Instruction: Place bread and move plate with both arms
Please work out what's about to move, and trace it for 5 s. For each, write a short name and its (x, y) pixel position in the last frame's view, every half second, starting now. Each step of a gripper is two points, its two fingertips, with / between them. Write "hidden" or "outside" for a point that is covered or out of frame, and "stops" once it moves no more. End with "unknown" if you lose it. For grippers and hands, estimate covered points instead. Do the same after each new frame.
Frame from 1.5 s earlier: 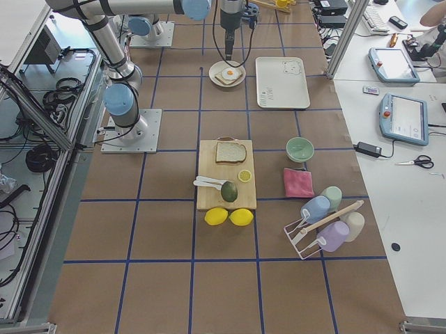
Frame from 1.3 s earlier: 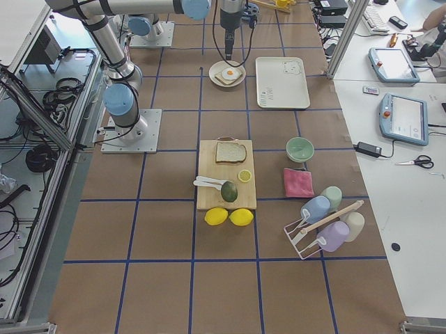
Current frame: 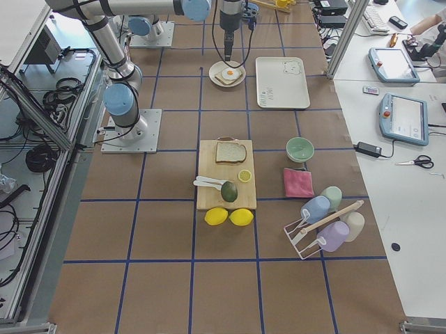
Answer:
robot's left gripper: outside outside outside outside outside outside outside/(236, 0) (231, 2)/(233, 11) (228, 8)/(231, 17) (232, 4)/(234, 13) outside/(237, 1)
robot's right gripper: (229, 47)/(227, 61) (229, 48)/(228, 62) (233, 53)/(232, 66) (238, 71)/(236, 85) (245, 101)/(241, 114) (245, 122)/(242, 131) (241, 133)/(239, 140) (239, 139)/(237, 147) (238, 143)/(235, 150) (235, 146)/(235, 147) (235, 142)/(235, 143)

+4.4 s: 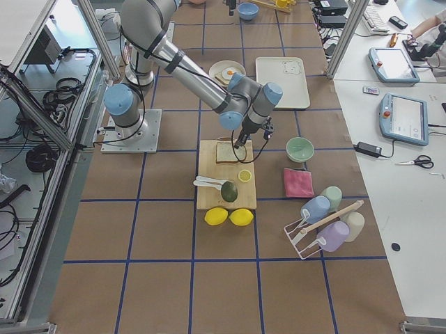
plain bread slice: (231, 152) (231, 149) (232, 137) (235, 105) (230, 80) (229, 74) (228, 72) stops
robot's left gripper: (230, 7)/(233, 16) outside/(237, 3) outside outside outside outside outside outside outside/(230, 4) (228, 15)/(230, 24) (227, 41)/(230, 49)
robot's right gripper: (236, 144)/(235, 148) (236, 144)/(235, 145) (235, 132)/(235, 133) (238, 98)/(238, 98) (235, 67)/(235, 67) (231, 57)/(231, 57) (231, 59)/(230, 59) (234, 60)/(232, 62) (239, 52)/(234, 60) (249, 48)/(248, 62) (243, 46)/(245, 60)

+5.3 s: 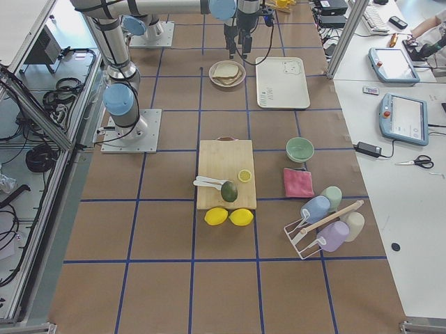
plain bread slice: (226, 71) (226, 71) (232, 68) (239, 65) (250, 60) (267, 57) (272, 64) (277, 69) stops
round cream plate: (227, 74) (227, 74) (233, 71) (241, 67) (252, 63) (270, 59) (275, 66) (279, 72) stops
bread slice with fried egg: (229, 75) (229, 75) (235, 72) (242, 68) (254, 64) (270, 61) (276, 68) (280, 73) stops
robot's left gripper: (230, 49)/(233, 58) (230, 57)/(232, 64) (230, 63)/(230, 64) (235, 59)/(235, 59) (248, 49)/(248, 50) (265, 47)/(266, 47) (276, 55)/(276, 55) (276, 60)/(277, 60) (272, 51)/(275, 55) (253, 20)/(257, 26) outside

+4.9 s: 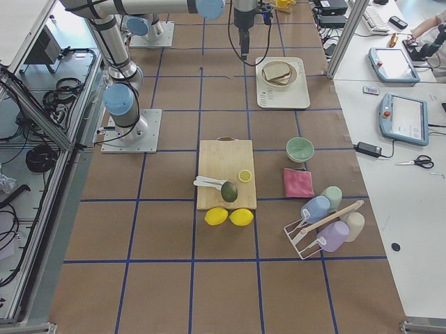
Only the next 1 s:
robot's left gripper: outside/(241, 1) outside outside

